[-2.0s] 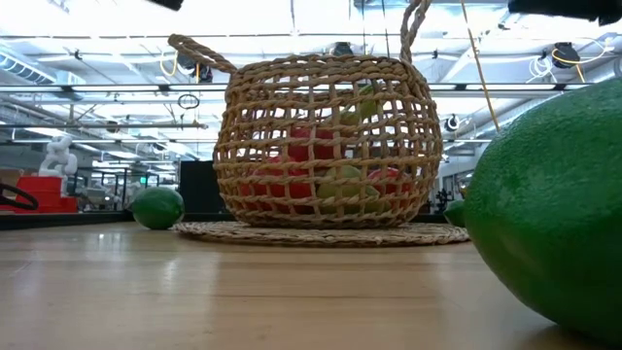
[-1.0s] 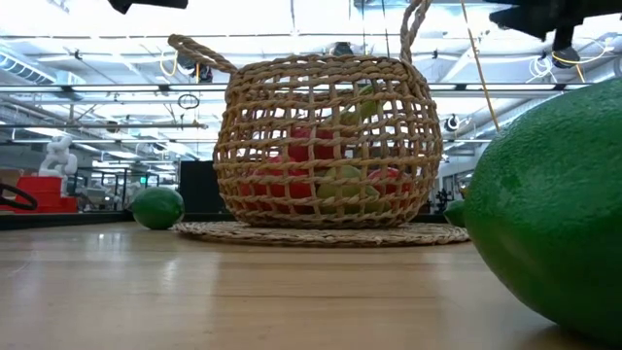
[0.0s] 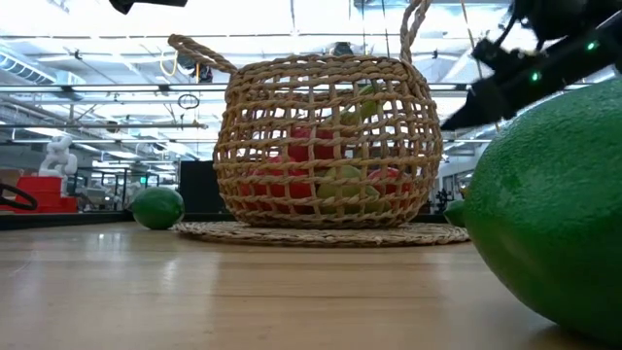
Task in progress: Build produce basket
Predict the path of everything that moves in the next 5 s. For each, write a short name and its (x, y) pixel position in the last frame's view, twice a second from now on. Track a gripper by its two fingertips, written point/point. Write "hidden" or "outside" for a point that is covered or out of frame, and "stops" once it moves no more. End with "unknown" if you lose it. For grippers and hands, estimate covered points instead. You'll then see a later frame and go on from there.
small green lime: (460, 213) (460, 213) (460, 213) (460, 213) (455, 200) (455, 151) (444, 90) (437, 42) hidden hidden hidden
right gripper: (442, 129)/(440, 126) (459, 186)/(476, 187) (453, 209)/(483, 211) (454, 216)/(477, 219) (446, 202)/(464, 206) (439, 153)/(453, 153) (432, 90)/(440, 87) (426, 44)/(432, 35) outside outside outside

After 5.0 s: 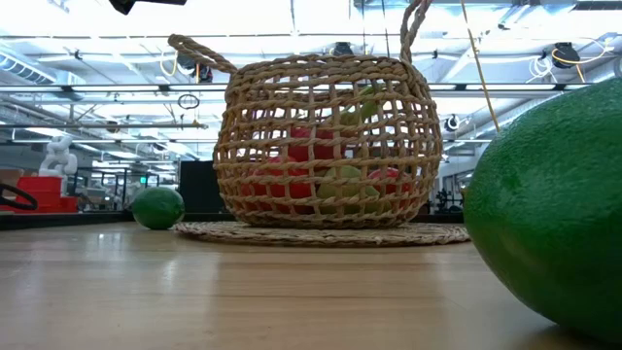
small green lime: hidden hidden hidden hidden hidden hidden hidden hidden hidden (315, 8) (330, 55)
right gripper: outside outside outside outside outside outside outside outside outside (312, 17)/(300, 3) (319, 36)/(322, 25)

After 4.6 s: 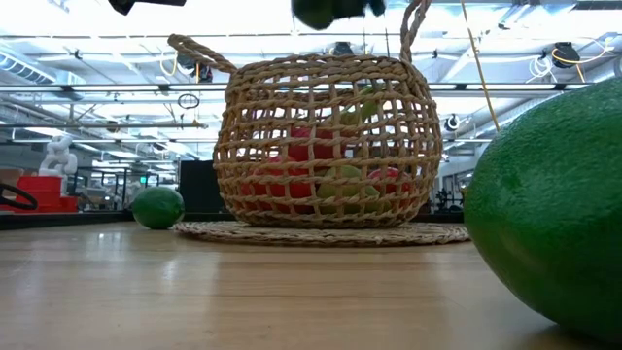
small green lime: (315, 8) (334, 67) (353, 125) (365, 157) stops
green avocado: (157, 208) (157, 208) (157, 208) (157, 208) (157, 208) (157, 208) (158, 208) (160, 208) (164, 208) (171, 207) (163, 202)
left gripper: (183, 6)/(186, 1) (183, 6)/(186, 1) (183, 6)/(186, 1) (172, 23)/(175, 21) (149, 70)/(152, 72) (147, 132)/(152, 127) (154, 175)/(165, 162) (149, 200)/(174, 182) (146, 220)/(183, 199) (158, 222)/(188, 200) (155, 218)/(179, 196)
right gripper: (312, 17)/(300, 3) (321, 40)/(328, 30) (330, 64)/(355, 57) (328, 64)/(355, 55) outside outside outside outside outside outside outside

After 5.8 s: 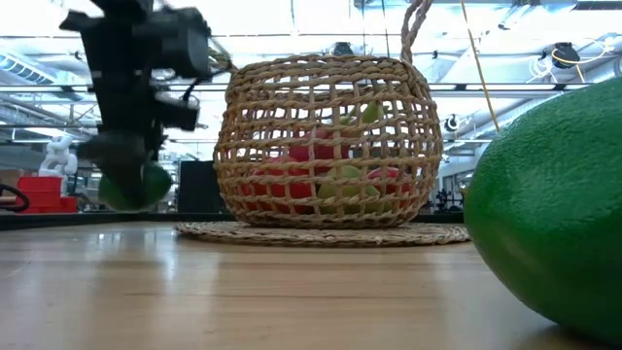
green avocado: (135, 187) (130, 93) hidden hidden hidden hidden hidden hidden hidden hidden hidden
left gripper: (136, 204)/(148, 186) (144, 103)/(157, 86) outside outside outside outside outside outside outside outside outside

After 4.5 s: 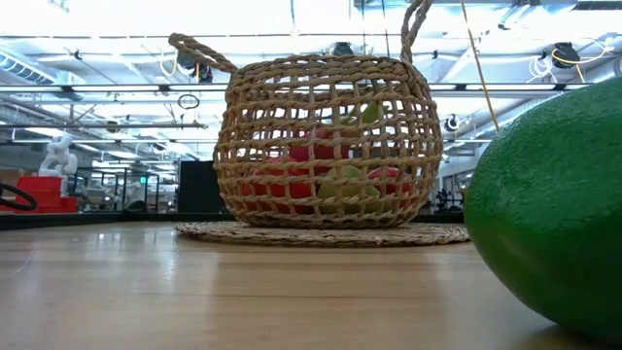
green avocado: hidden hidden hidden (294, 1) (280, 24) (293, 103) (314, 148) (324, 157) stops
green avocado: (595, 209) (595, 209) (595, 209) (595, 209) (595, 209) (595, 209) (595, 209) (595, 209) (595, 209) (592, 198) (580, 143)
left gripper: outside outside outside outside (303, 18)/(273, 32) (314, 43)/(286, 52) outside outside outside outside outside
right gripper: outside outside outside outside outside outside outside (555, 60)/(620, 24) (559, 85)/(620, 64) (477, 174)/(620, 180) (467, 142)/(620, 131)

